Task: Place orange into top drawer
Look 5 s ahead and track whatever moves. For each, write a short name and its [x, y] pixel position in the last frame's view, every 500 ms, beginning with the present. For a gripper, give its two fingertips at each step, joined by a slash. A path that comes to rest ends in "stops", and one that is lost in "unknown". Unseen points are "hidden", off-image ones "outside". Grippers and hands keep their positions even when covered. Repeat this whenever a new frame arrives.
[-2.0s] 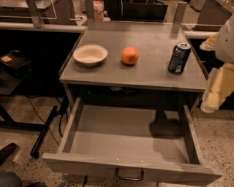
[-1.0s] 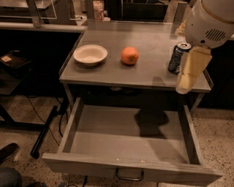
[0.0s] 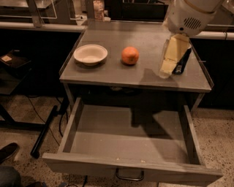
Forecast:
robot gripper with yellow fingers: [163, 76]/[162, 26] [148, 67]/[149, 24] [134, 62]/[137, 25] [132, 61]/[135, 26] [131, 61]/[134, 28] [130, 61]/[133, 30] [131, 65]/[134, 35] [128, 65]/[131, 36] [123, 67]/[127, 38] [124, 71]/[128, 42] [124, 73]/[128, 44]

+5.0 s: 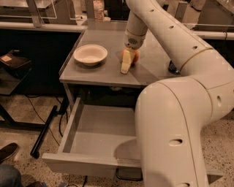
orange: [130, 56] [129, 57] [129, 57] [131, 55] [132, 53] [135, 54] [138, 54] [139, 57] [141, 65] [142, 74] [144, 92]
robot gripper with yellow fingers: [124, 73]/[128, 44] [125, 70]/[128, 51] [125, 68]/[128, 54] [127, 66]/[129, 52] [128, 65]/[130, 50] [131, 66]/[132, 50] [134, 66]/[135, 50] [134, 70]/[135, 53] [135, 79]/[137, 61] [136, 89]/[138, 69] [138, 107]/[139, 87]

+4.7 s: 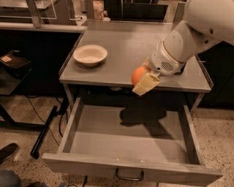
orange: [143, 77] [145, 100] [143, 114] [140, 124] [137, 134] [137, 134] [135, 135] [132, 134] [129, 135] [127, 136] [126, 137]
robot gripper with yellow fingers: [137, 92]/[138, 72] [138, 114]/[140, 94] [137, 127]/[138, 109] [134, 137]/[136, 120] [132, 146]/[133, 129] [130, 146]/[132, 129] [127, 146]/[129, 130] [124, 144]/[126, 129] [122, 144]/[124, 130] [120, 145]/[122, 131] [119, 146]/[121, 131]

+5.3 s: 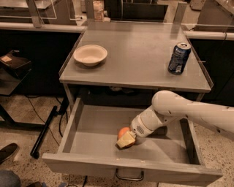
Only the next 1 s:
orange: [126, 137] [125, 138] [120, 142]
robot gripper with yellow fingers: [119, 146]/[121, 131] [118, 147]/[121, 132] [116, 152]/[122, 134]

